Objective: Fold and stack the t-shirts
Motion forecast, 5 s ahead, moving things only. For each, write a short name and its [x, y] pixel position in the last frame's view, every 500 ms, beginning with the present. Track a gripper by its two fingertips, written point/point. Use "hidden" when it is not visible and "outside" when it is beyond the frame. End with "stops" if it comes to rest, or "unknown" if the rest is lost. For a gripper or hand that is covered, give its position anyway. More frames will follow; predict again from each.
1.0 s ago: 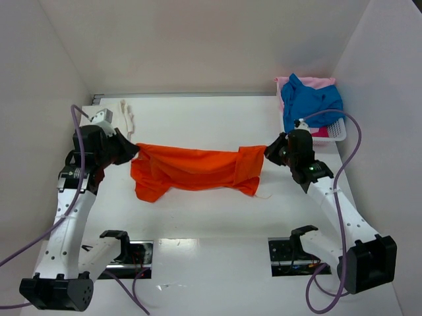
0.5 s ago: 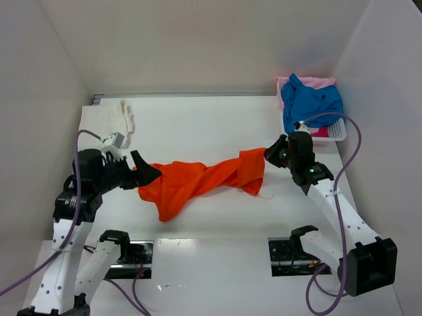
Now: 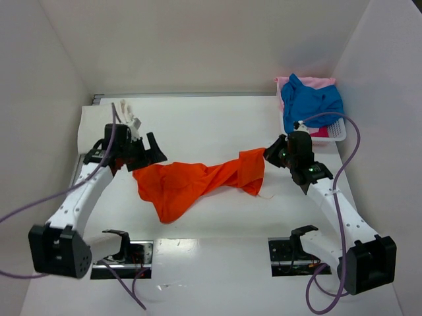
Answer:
orange t-shirt: [195, 182] [195, 182] [195, 182] [194, 177] [190, 150] [185, 124] [188, 131] [206, 174] [210, 180] stops
robot's left gripper: [148, 164]/[166, 159] [158, 169]/[176, 164] [165, 175]/[180, 172] [168, 174]/[175, 173] [170, 170]/[170, 170] [126, 74]/[126, 74] [142, 114]/[142, 114] [162, 170]/[165, 169] [164, 176]/[177, 173] [176, 173]/[190, 171] [178, 179]/[189, 177]
robot's right gripper: [263, 152]/[263, 152] [263, 152]/[263, 152] [263, 152]/[263, 152] [264, 153]/[264, 153] [264, 153]/[264, 153] [273, 105]/[273, 105] [274, 113]/[274, 113] [268, 141]/[268, 141] [267, 143]/[267, 143] stops

